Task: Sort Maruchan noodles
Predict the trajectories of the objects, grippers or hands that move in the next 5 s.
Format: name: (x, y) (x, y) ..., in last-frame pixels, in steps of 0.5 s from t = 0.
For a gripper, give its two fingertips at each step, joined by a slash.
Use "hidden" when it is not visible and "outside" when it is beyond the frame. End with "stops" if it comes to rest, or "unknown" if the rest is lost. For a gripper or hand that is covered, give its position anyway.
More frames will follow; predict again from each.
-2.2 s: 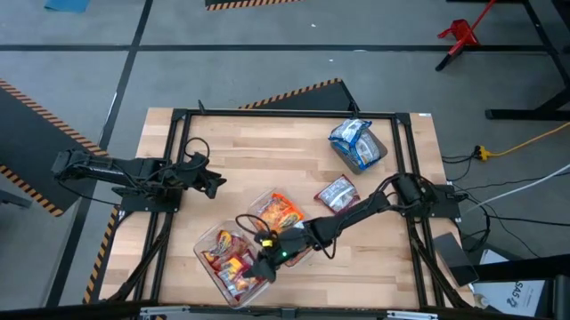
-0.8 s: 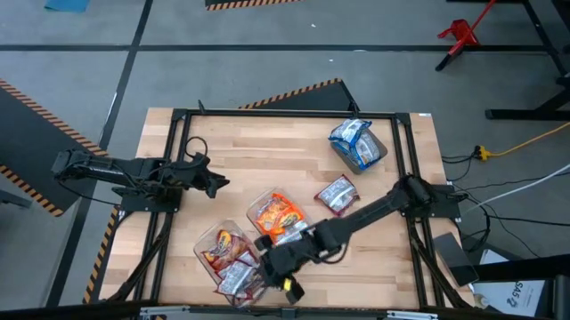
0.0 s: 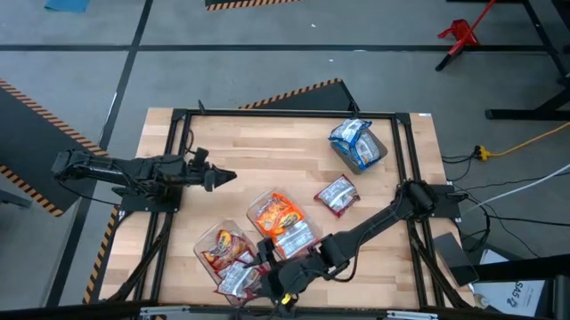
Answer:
dark red noodle packet: (236, 279) (236, 279) (236, 279) (236, 279) (236, 279) (236, 279) (236, 279) (230, 281) (223, 284) (216, 287) (220, 282)
robot's left gripper: (236, 174)/(237, 175) (236, 170)/(237, 171) (236, 165)/(237, 166) (236, 162)/(236, 162) (235, 160)/(236, 160) (235, 160)/(236, 160) (236, 162)/(236, 162) (236, 161)/(236, 162) (236, 161)/(236, 162) (236, 165)/(236, 165) (236, 169)/(235, 169)
robot's right gripper: (253, 294)/(245, 272) (238, 309)/(232, 287) (242, 310)/(236, 287) (242, 310)/(237, 287) (244, 305)/(240, 283) (243, 307)/(240, 284) (242, 307)/(239, 285) (240, 299)/(238, 280) (239, 291)/(239, 285) (221, 290)/(221, 290) (222, 281)/(222, 281)

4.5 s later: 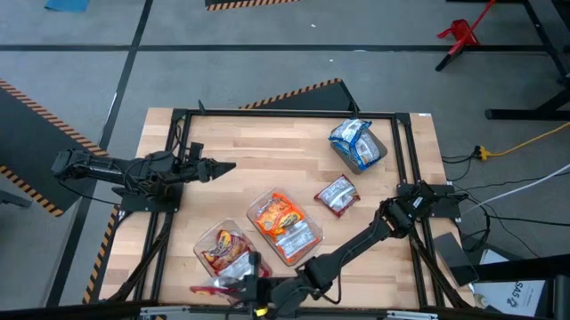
dark red noodle packet: (216, 287) (220, 282) (223, 277) (225, 279) (227, 285) (228, 288) (227, 285) (226, 282) (227, 279) (231, 276) (234, 273)
robot's left gripper: (236, 165)/(236, 165) (236, 169)/(235, 169) (236, 171)/(235, 172) (236, 170)/(235, 171) (236, 165)/(235, 166) (233, 193)/(229, 198) (229, 213)/(223, 222) (229, 216)/(222, 226) (230, 214)/(223, 224) (231, 210)/(226, 220) (233, 206)/(228, 215)
robot's right gripper: (221, 290)/(221, 290) (222, 281)/(222, 281) (229, 279)/(229, 279) (242, 268)/(242, 268) (239, 277)/(239, 277) (227, 299)/(227, 299) (243, 289)/(243, 289) (224, 284)/(224, 284) (227, 278)/(227, 278) (229, 278)/(231, 274) (240, 256)/(245, 247)

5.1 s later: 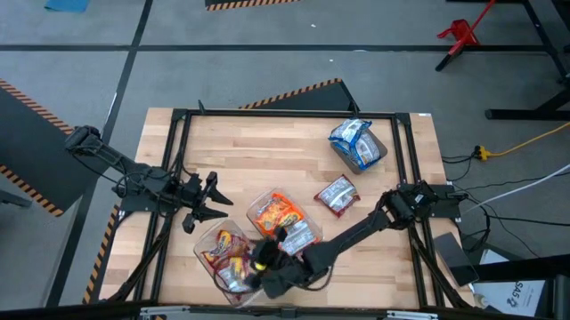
dark red noodle packet: (235, 272) (249, 258) (251, 259) (251, 259) (248, 256) (245, 253) (242, 251) (242, 251) (241, 255) (238, 269) (238, 269)
robot's right gripper: (242, 249)/(247, 241) (255, 250)/(255, 241) (270, 282)/(262, 273) (268, 278)/(255, 266) (262, 273)/(250, 265) (260, 263)/(248, 256) (256, 258)/(245, 251) (252, 258)/(250, 256) (248, 261)/(248, 261) (234, 270)/(234, 270) (234, 269)/(234, 269)

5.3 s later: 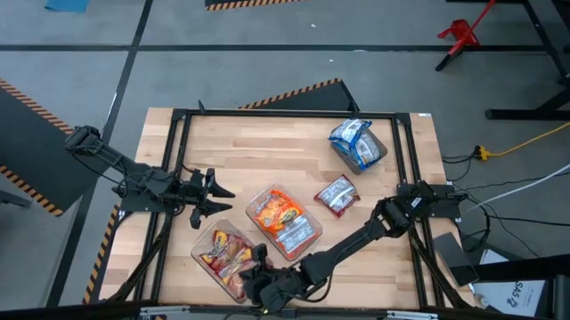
dark red noodle packet: (338, 196) (338, 196) (338, 196) (338, 196) (338, 196) (338, 196) (338, 196) (338, 192) (338, 187) (337, 186) (326, 194)
robot's right gripper: (240, 276)/(240, 276) (253, 284)/(252, 279) (241, 283)/(240, 280) (247, 276)/(247, 276) (311, 229)/(312, 226) (343, 217)/(347, 200) (342, 209)/(349, 193) (336, 217)/(339, 201) (336, 210)/(340, 195) (339, 202)/(340, 200) (335, 196)/(335, 196)

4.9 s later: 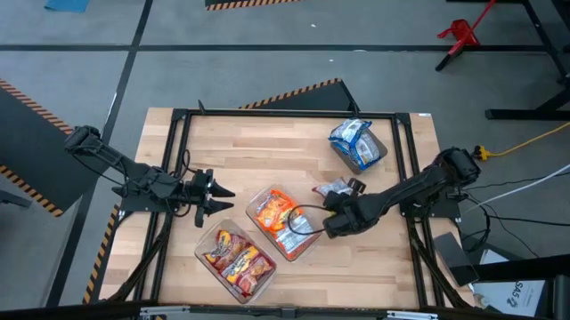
dark red noodle packet: (247, 270) (247, 270) (247, 270) (247, 270) (247, 270) (248, 268) (253, 261) stops
dark red noodle packet: (334, 193) (292, 197) (253, 214) (220, 247) (212, 255) (213, 253) (222, 250) stops
clear plastic container: (235, 261) (235, 261) (235, 261) (235, 261) (235, 261) (237, 259) (242, 252) stops
robot's left gripper: (235, 196)/(234, 205) (235, 196)/(234, 205) (232, 193)/(230, 201) (224, 185)/(221, 192) (224, 184)/(221, 192) (224, 184)/(221, 192) (224, 185)/(221, 192) (225, 184)/(222, 191) (225, 182)/(223, 190) (225, 180)/(223, 187) (225, 186)/(225, 193)
robot's right gripper: (336, 200)/(336, 200) (314, 187)/(314, 187) (255, 228)/(255, 228) (223, 255)/(223, 255) (215, 260)/(215, 260) (216, 259)/(216, 259) (226, 255)/(227, 251) (222, 261)/(222, 255) (212, 272)/(212, 266) (213, 265)/(213, 260) (234, 236)/(236, 231)

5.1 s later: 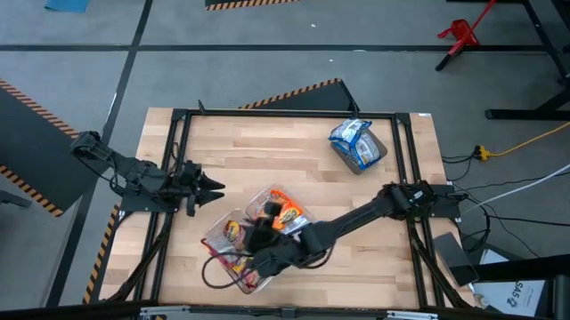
dark red noodle packet: (223, 248) (223, 248) (224, 248) (225, 246) (226, 245) (234, 243) stops
robot's left gripper: (225, 188)/(225, 195) (215, 216)/(210, 224) (199, 251)/(196, 259) (206, 258)/(206, 258) (226, 239)/(226, 239) (238, 227)/(238, 227) (227, 221)/(227, 221) (226, 222)/(226, 222) (223, 216)/(222, 218) (195, 176)/(195, 178) (184, 174)/(183, 175)
robot's right gripper: (242, 225)/(243, 220) (270, 233)/(272, 227) (277, 236)/(278, 230) (276, 236)/(277, 231) (275, 238)/(276, 232) (274, 241)/(275, 235) (242, 241)/(243, 236) (236, 242)/(236, 238) (252, 226)/(252, 220) (344, 150)/(345, 144) (343, 154)/(344, 149)

